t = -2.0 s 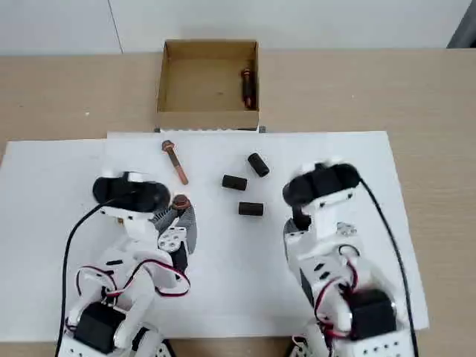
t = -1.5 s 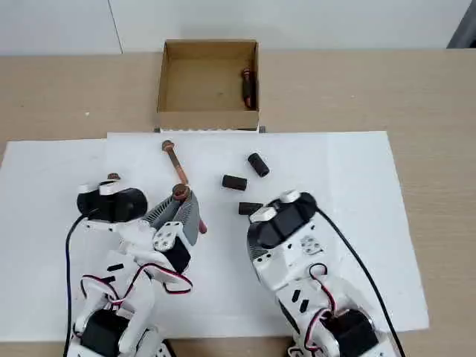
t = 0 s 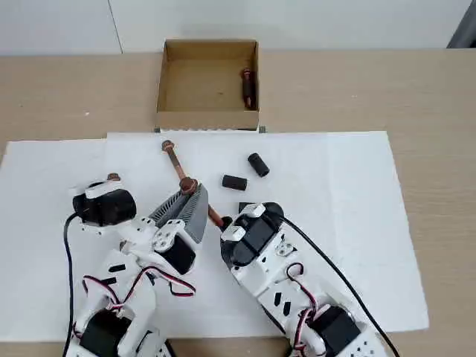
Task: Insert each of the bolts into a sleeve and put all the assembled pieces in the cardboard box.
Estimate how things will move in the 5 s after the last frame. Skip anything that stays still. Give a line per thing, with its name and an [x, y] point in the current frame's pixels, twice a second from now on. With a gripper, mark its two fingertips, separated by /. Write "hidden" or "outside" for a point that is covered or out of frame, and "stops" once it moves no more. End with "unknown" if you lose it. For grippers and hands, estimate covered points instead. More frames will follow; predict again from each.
copper bolt: [204, 204] [204, 203] [210, 211] [219, 226] [223, 233] [226, 235] [244, 226] [265, 204] [271, 168] [245, 102] hidden
black sleeve: [231, 227] [227, 231] [227, 231] hidden [225, 233] [226, 235] [243, 226] [264, 205] [271, 170] [242, 99] [226, 73]
left gripper: [184, 190]/[201, 185] [185, 188]/[201, 183] [193, 199]/[209, 194] [204, 214]/[219, 212] [208, 221]/[223, 224] [201, 218]/[222, 234] [171, 204]/[187, 213] [149, 201]/[158, 201] [143, 209]/[152, 210] stops
right gripper: [225, 234]/[238, 223] [222, 237]/[235, 226] [221, 237]/[235, 226] [221, 239]/[234, 227] [220, 239]/[234, 228] [221, 240]/[234, 229] [237, 230]/[250, 220] [256, 208]/[271, 199] [262, 172]/[279, 166] [234, 105]/[250, 99] [219, 79]/[234, 73]

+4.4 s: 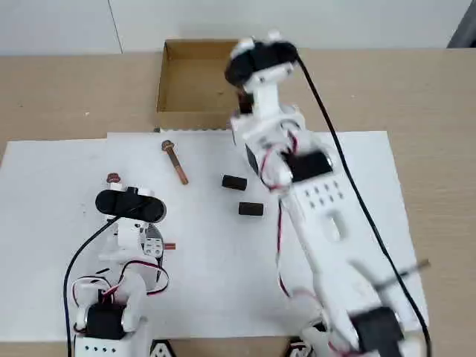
copper bolt: [245, 102] hidden hidden [234, 93] [234, 93] hidden [234, 93] stops
black sleeve: [246, 106] [225, 71] [230, 82] [234, 92] [235, 94] hidden hidden hidden [235, 94] stops
left gripper: [145, 211]/[154, 212] [145, 211]/[154, 212] [145, 211]/[154, 212] [145, 211]/[154, 212] [145, 211]/[154, 212] [145, 211]/[154, 212] [145, 211]/[154, 212] [145, 211]/[154, 212] [145, 211]/[154, 212] [140, 212]/[149, 213] [132, 213]/[141, 213]
right gripper: [238, 112]/[254, 106] [219, 77]/[234, 71] [221, 86]/[238, 79] [224, 95]/[243, 87] [233, 113]/[254, 106] [246, 153]/[267, 145] [249, 166]/[269, 158] [250, 167]/[268, 159] [252, 167]/[266, 160] [260, 169]/[274, 162] [274, 171]/[289, 164]

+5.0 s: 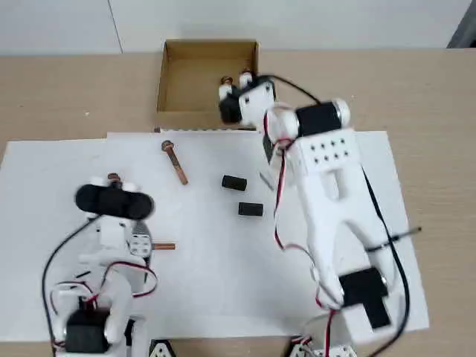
copper bolt: [117, 198] [117, 198] [117, 198] [117, 198] [117, 198] [115, 198] [129, 187] [146, 173] [164, 170] [171, 187] [175, 197]
black sleeve: hidden hidden hidden hidden hidden hidden hidden [348, 216] hidden hidden [258, 206]
left gripper: [132, 213]/[141, 213] [87, 184]/[104, 184] [91, 172]/[111, 170] [97, 178]/[119, 175] [102, 183]/[122, 180] [109, 183]/[120, 182] [125, 171]/[135, 171] [144, 156]/[155, 157] [161, 156]/[175, 159] [165, 175]/[180, 177] [161, 184]/[177, 182]
right gripper: [274, 171]/[289, 164] [312, 203]/[328, 197] [330, 215]/[346, 210] [332, 221]/[348, 216] [332, 222]/[349, 217] [332, 222]/[349, 217] [335, 222]/[352, 217] [339, 222]/[356, 217] [336, 222]/[354, 218] [322, 225]/[339, 219] [271, 217]/[287, 208]

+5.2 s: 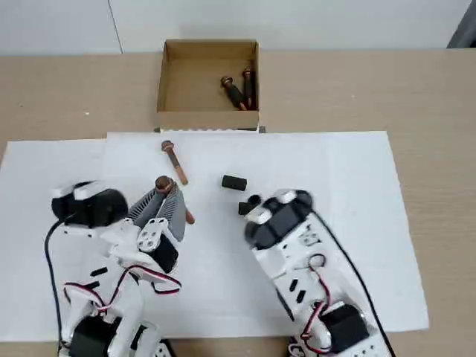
copper bolt: [177, 202] [191, 197] [200, 198] [207, 204] [220, 216] [225, 224] [225, 223] [226, 230] [245, 216] [264, 200] hidden
black sleeve: [258, 206] [234, 217] [224, 222] [224, 222] [225, 222] hidden [224, 222] [225, 228] [244, 213] [263, 198] hidden
left gripper: [159, 187]/[176, 184] [170, 184]/[187, 179] [179, 184]/[196, 178] [188, 190]/[204, 185] [202, 202]/[218, 199] [208, 210]/[224, 211] [207, 209]/[222, 219] [202, 202]/[232, 212] [176, 200]/[197, 205] [150, 200]/[159, 201] [149, 202]/[158, 203]
right gripper: [251, 213]/[266, 204] [229, 224]/[243, 213] [218, 229]/[232, 218] [217, 229]/[232, 217] [218, 229]/[232, 217] [219, 230]/[232, 218] [218, 230]/[232, 218] [219, 232]/[233, 221] [237, 218]/[251, 208] [254, 191]/[270, 183] [246, 124]/[262, 117]

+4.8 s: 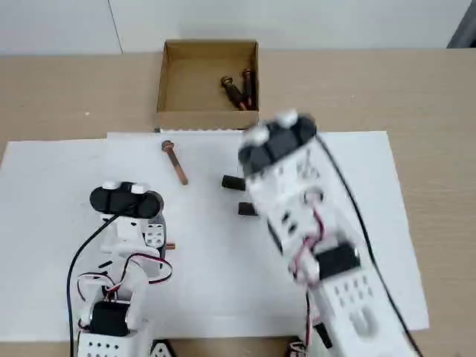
copper bolt: hidden [242, 67] [216, 71] [221, 84] [224, 90] stops
black sleeve: hidden [242, 71] [216, 74] hidden hidden [227, 101] hidden hidden [227, 101] stops
right gripper: [254, 156]/[270, 149] [234, 76]/[250, 70] [209, 78]/[224, 72] [209, 79]/[230, 71] [214, 90]/[236, 81] [223, 119]/[245, 109] [230, 160]/[250, 147] [229, 174]/[244, 159] [227, 188]/[239, 170] [229, 188]/[237, 175] [225, 163]/[236, 150]

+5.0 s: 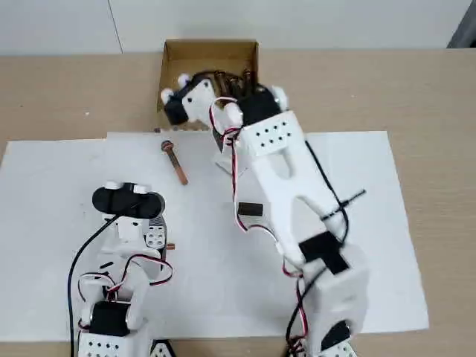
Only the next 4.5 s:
black sleeve: hidden hidden hidden hidden hidden [347, 225] [347, 225] [347, 225] [346, 226] [351, 216]
copper bolt: [175, 162] [175, 162] [175, 162] [175, 162] [175, 162] [175, 162] [175, 162] [175, 162] [173, 164] [172, 141]
left gripper: [150, 203]/[158, 204] [136, 188]/[147, 189] [135, 161]/[151, 159] [149, 138]/[169, 131] [153, 143]/[174, 135] [158, 148]/[179, 139] [158, 158]/[180, 146] [162, 154]/[177, 147] [164, 151]/[174, 148] [164, 127]/[175, 125]
right gripper: [225, 163]/[236, 150] [265, 181]/[278, 169] [297, 219]/[311, 209] [322, 231]/[337, 222] [330, 232]/[345, 224] [338, 233]/[354, 226] [339, 234]/[356, 226] [339, 234]/[356, 226] [338, 235]/[355, 228] [343, 225]/[360, 218]

